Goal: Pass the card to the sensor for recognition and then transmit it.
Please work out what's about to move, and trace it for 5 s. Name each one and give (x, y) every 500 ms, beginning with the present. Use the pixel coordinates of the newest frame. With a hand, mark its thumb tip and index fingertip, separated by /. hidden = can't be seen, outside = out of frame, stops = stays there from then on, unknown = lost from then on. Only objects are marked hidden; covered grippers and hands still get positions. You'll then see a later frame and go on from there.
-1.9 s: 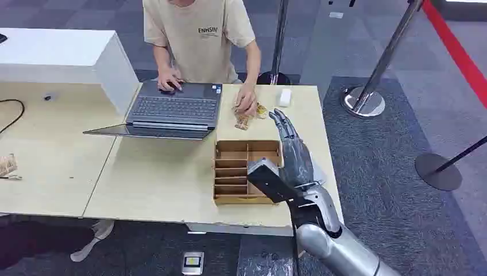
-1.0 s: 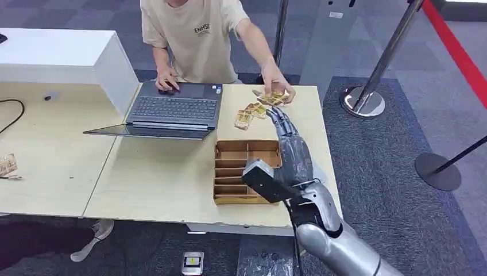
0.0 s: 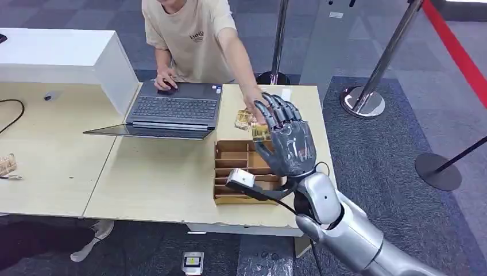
yellow printed card: (264, 133) (263, 130) (272, 134) hidden (313, 176) (313, 176) (310, 173) (298, 123) (261, 81) hidden hidden
pale yellow patterned card: hidden hidden (259, 111) (251, 119) (248, 121) (244, 119) (240, 118) stops
robot hand: (257, 143)/(256, 103) (257, 136)/(256, 127) (270, 138)/(268, 129) (297, 152)/(299, 139) (313, 170)/(317, 159) (316, 174)/(321, 164) (314, 173)/(318, 162) (299, 125)/(300, 113) (259, 83)/(262, 71) (232, 84)/(233, 74) (231, 97)/(226, 85)
human hand on the right: (253, 119)/(263, 126) (256, 122)/(269, 124) (243, 105)/(248, 113) (232, 112)/(241, 122) (231, 112)/(239, 122) (232, 112)/(240, 120) (232, 113)/(239, 119) (232, 114)/(237, 119) (233, 113)/(238, 118) (226, 98)/(233, 110) (226, 87)/(234, 102)

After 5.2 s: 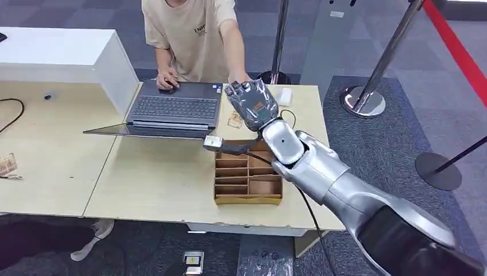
yellow printed card: hidden (247, 104) (243, 109) (243, 114) stops
robot hand: (232, 101)/(227, 88) (237, 130)/(249, 101) (251, 160)/(271, 126) (261, 182)/(283, 142) (257, 193)/(275, 147) (250, 194)/(260, 147) (245, 188)/(250, 142) (249, 182)/(249, 147) (256, 178)/(254, 160) (262, 173)/(258, 164) (258, 170)/(260, 143)
human hand on the right: (230, 86)/(237, 101) (245, 97)/(254, 104) (246, 103)/(250, 109) (241, 109)/(247, 114) (233, 112)/(242, 119) (230, 112)/(237, 122) stops

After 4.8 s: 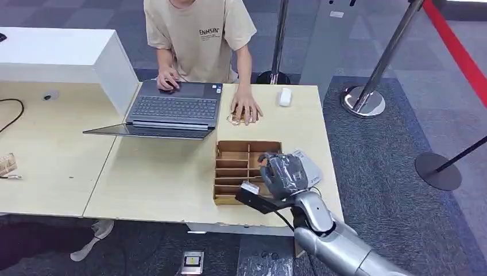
yellow printed card: (264, 178) hidden hidden hidden (264, 178) (265, 176) (264, 171) (251, 147) (233, 91) (228, 86) (239, 102)
robot hand: (263, 170)/(259, 159) (250, 170)/(262, 118) (252, 168)/(257, 131) (255, 168)/(255, 149) (261, 176)/(260, 166) (263, 180)/(262, 171) (261, 173)/(260, 165) (253, 147)/(253, 138) (232, 91)/(232, 81) (229, 92)/(224, 81) (234, 114)/(228, 68)
human hand on the right: (231, 112)/(237, 121) (231, 112)/(237, 121) (231, 112)/(237, 121) (231, 112)/(237, 121) (231, 112)/(237, 121) (231, 112)/(237, 121) (231, 112)/(237, 121) (231, 112)/(237, 121) (232, 110)/(237, 118) (227, 88)/(222, 97) (237, 95)/(227, 98)

